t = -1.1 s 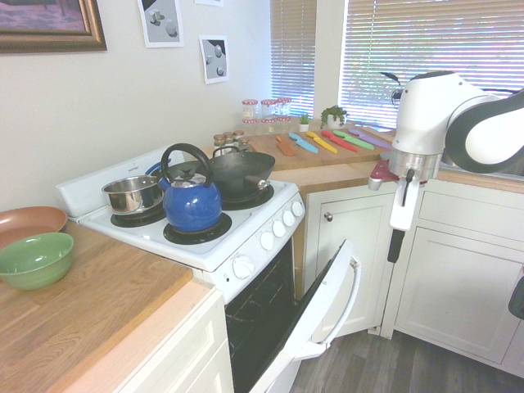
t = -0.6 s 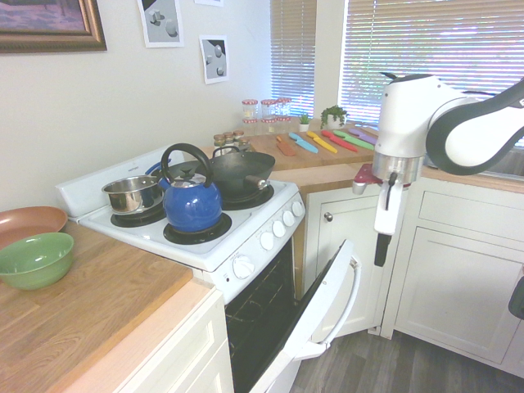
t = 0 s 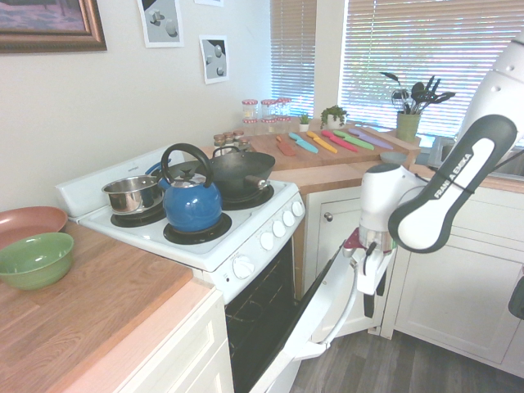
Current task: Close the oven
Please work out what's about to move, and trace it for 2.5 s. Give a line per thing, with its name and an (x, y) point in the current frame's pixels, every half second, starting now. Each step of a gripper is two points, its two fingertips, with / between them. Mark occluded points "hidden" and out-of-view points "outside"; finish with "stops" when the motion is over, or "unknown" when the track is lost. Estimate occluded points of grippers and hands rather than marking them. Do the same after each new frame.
white oven door: (298, 336) (298, 336) (298, 336) (290, 329) (280, 323) (269, 316)
robot gripper: (368, 317)/(380, 296) (363, 332)/(373, 309) (353, 333)/(363, 311) (340, 326)/(350, 303) (331, 323)/(340, 300) (322, 320)/(331, 297)

